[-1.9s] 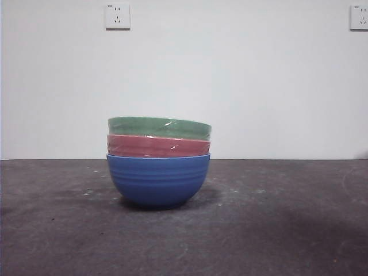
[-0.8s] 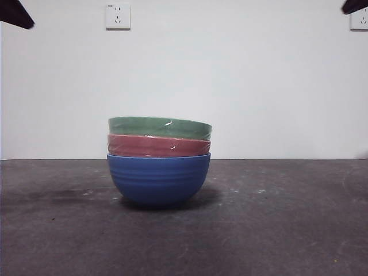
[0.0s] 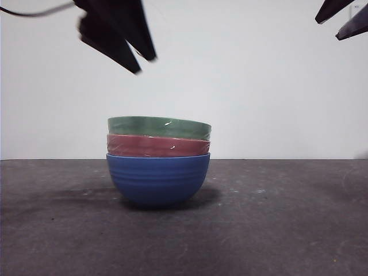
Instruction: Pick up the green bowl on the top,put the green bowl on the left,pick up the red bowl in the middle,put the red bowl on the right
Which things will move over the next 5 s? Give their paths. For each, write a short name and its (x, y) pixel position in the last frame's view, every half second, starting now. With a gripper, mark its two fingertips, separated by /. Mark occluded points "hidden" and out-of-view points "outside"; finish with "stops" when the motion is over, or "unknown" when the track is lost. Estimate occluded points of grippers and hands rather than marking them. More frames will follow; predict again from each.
green bowl: (159, 145) (159, 145) (151, 96) (71, 27) (41, 153) (38, 191) stops
red bowl: (159, 163) (159, 163) (156, 163) (157, 163) (156, 163) (156, 163) (156, 163) (156, 163) (156, 163) (166, 122) (268, 81)
left gripper: (138, 72)/(153, 59) (154, 125)/(167, 129) (156, 72)/(167, 75) outside (53, 163)/(62, 167) (48, 161)/(73, 165) outside outside outside outside outside
right gripper: (317, 22)/(338, 39) (317, 22)/(338, 39) (317, 22)/(338, 39) (317, 22)/(338, 39) (317, 22)/(338, 39) (299, 12)/(318, 30) (187, 24)/(207, 42) (121, 116)/(140, 121) (124, 156)/(132, 151) (132, 111)/(140, 106) (230, 76)/(237, 70)

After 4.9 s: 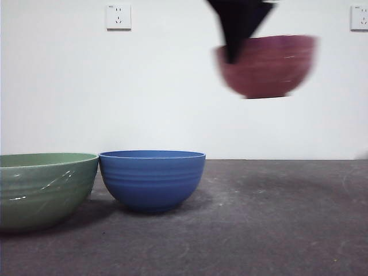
red bowl: (266, 66) (273, 138) (277, 184) stops
right gripper: (231, 63)/(236, 57) (227, 126)/(243, 121) (245, 104)/(268, 101) (279, 0)/(301, 1) outside outside outside outside outside outside outside

